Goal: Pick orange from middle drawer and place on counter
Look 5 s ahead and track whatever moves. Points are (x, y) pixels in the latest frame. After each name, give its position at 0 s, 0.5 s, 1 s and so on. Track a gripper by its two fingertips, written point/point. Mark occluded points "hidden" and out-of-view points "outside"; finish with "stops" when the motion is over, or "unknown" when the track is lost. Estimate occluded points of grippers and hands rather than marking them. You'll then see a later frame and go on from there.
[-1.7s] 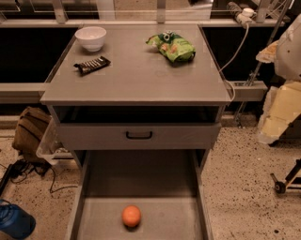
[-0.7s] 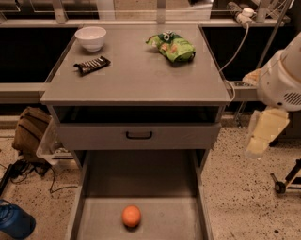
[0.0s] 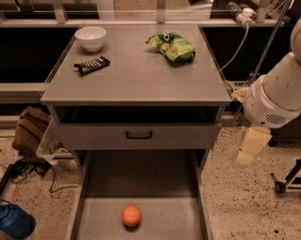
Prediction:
robot gripper: (232, 95)/(239, 166) (214, 118)/(218, 188) (198, 133)/(202, 200) (184, 143)/(187, 207) (170, 153)/(173, 214) (163, 158)/(163, 217) (161, 160)/(161, 218) (154, 169)/(154, 223) (150, 175)/(150, 225) (141, 184)/(143, 231) (133, 192)/(136, 237)

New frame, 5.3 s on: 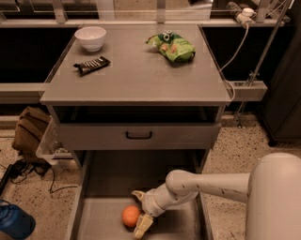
orange: (131, 216) (131, 216) (131, 216) (131, 216) (131, 216) (131, 208) (130, 199) (131, 194) (129, 194) (120, 172) (105, 149)
robot gripper: (132, 192)/(136, 237) (128, 193)/(133, 238) (125, 196)/(130, 237) (124, 201)/(127, 234) (122, 205)/(124, 231) (120, 198)/(123, 223) (119, 191)/(121, 216) (118, 184)/(122, 210) (117, 184)/(120, 210) (105, 163)/(110, 190) (88, 138)/(96, 170)

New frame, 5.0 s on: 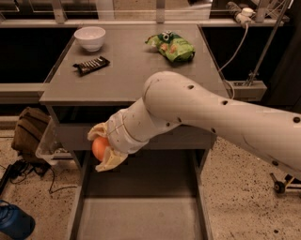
orange: (105, 149) (112, 122) (120, 96) (128, 77) (136, 71) (135, 67) (136, 65) (137, 60) (137, 58) (136, 60) (136, 61)
robot gripper: (88, 138)/(96, 170) (95, 111)/(105, 144) (103, 84)/(113, 118) (111, 65)/(122, 99) (121, 59)/(129, 91) (121, 57)/(129, 86) (122, 57)/(130, 82) (123, 52)/(131, 76) (124, 52)/(132, 74) (123, 54)/(130, 76) (123, 55)/(130, 77)

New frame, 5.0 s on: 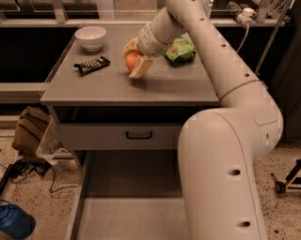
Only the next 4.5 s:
orange: (136, 61) (136, 61) (136, 61) hidden (156, 50) stops
robot gripper: (123, 55)/(130, 77) (123, 55)/(130, 77) (121, 53)/(131, 79) (120, 33)/(143, 85) (118, 20)/(145, 72) (111, 0)/(140, 45) outside outside outside outside

